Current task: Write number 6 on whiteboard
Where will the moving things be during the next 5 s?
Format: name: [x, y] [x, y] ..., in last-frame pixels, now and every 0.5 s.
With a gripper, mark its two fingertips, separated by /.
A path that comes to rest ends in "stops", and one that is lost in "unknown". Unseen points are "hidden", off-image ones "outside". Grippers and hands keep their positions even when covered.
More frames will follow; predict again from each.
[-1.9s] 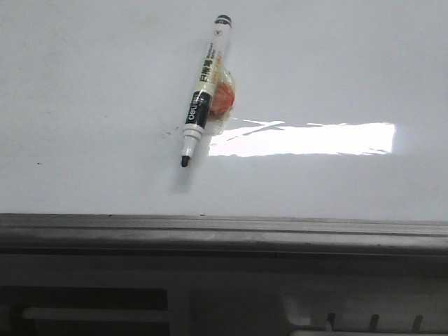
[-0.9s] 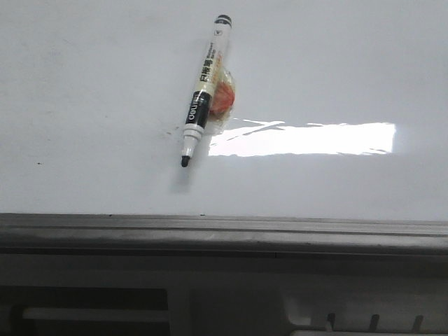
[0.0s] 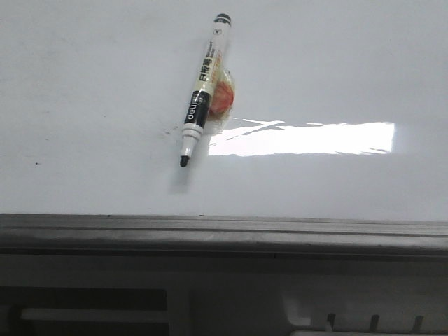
whiteboard marker with taped red magnet: [206, 90] [206, 90] [206, 90] [206, 90] [224, 86] [227, 73] [225, 59] [224, 53] [226, 51] [247, 34] [344, 13]
left gripper: outside outside [175, 105]/[120, 112] [218, 109]/[169, 112] [226, 129]/[196, 109] [204, 134]/[182, 96] [177, 134]/[161, 80] [167, 134]/[153, 73] [167, 133]/[154, 71] [170, 138]/[157, 63] [175, 148]/[162, 52]
right gripper: outside outside outside outside outside outside [426, 52]/[399, 39] [323, 31]/[334, 17] [241, 55]/[256, 39] [226, 50]/[242, 34] [277, 21]/[290, 6]

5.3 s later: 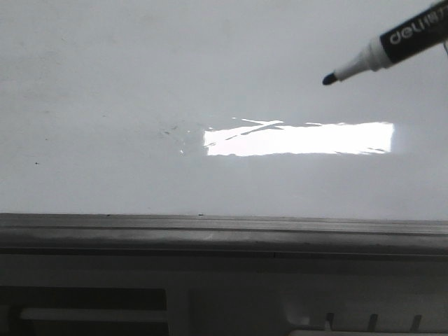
whiteboard marker with taped red magnet: [445, 20] [354, 2] [347, 35] [359, 74] [399, 123] [357, 114] [334, 47] [316, 19] [308, 70] [249, 94] [242, 84]
left gripper: outside outside outside outside outside outside outside [72, 122]/[70, 45] [237, 234]/[214, 136] [234, 249]/[221, 178] [242, 220]/[203, 129]
right gripper: outside [367, 7]/[378, 0] [348, 42]/[357, 33] [354, 83]/[362, 72] [398, 132]/[406, 119] [353, 126]/[363, 111] outside outside [323, 91]/[336, 63] [239, 139]/[255, 105] [262, 203]/[280, 119]

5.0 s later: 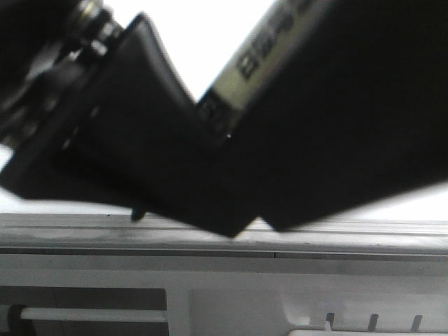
whiteboard marker with taped red magnet: [242, 84] [168, 70] [174, 74] [159, 77] [143, 81] [136, 71] [128, 61] [123, 60] [122, 63] [121, 66] [115, 65]
left gripper: [242, 220]/[203, 129] [206, 139]/[171, 136] [209, 141]/[183, 144] [233, 133]/[179, 147] [258, 125]/[174, 150] [240, 111]/[153, 139] [223, 97]/[132, 127] [216, 93]/[125, 123] [217, 96]/[126, 124] [217, 99]/[127, 124] [211, 96]/[121, 122]

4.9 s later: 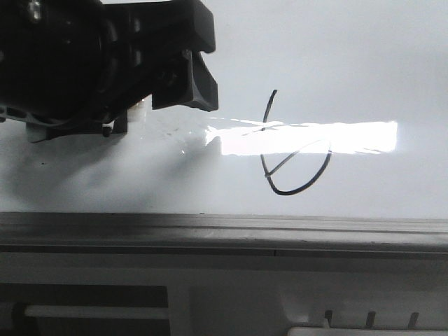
whiteboard marker with taped red magnet: [118, 64] [106, 66] [102, 70] [104, 76] stops
left gripper: [214, 97]/[124, 123] [199, 93]/[109, 120] [184, 91]/[92, 116] [152, 45]/[57, 77] outside outside outside outside outside outside outside

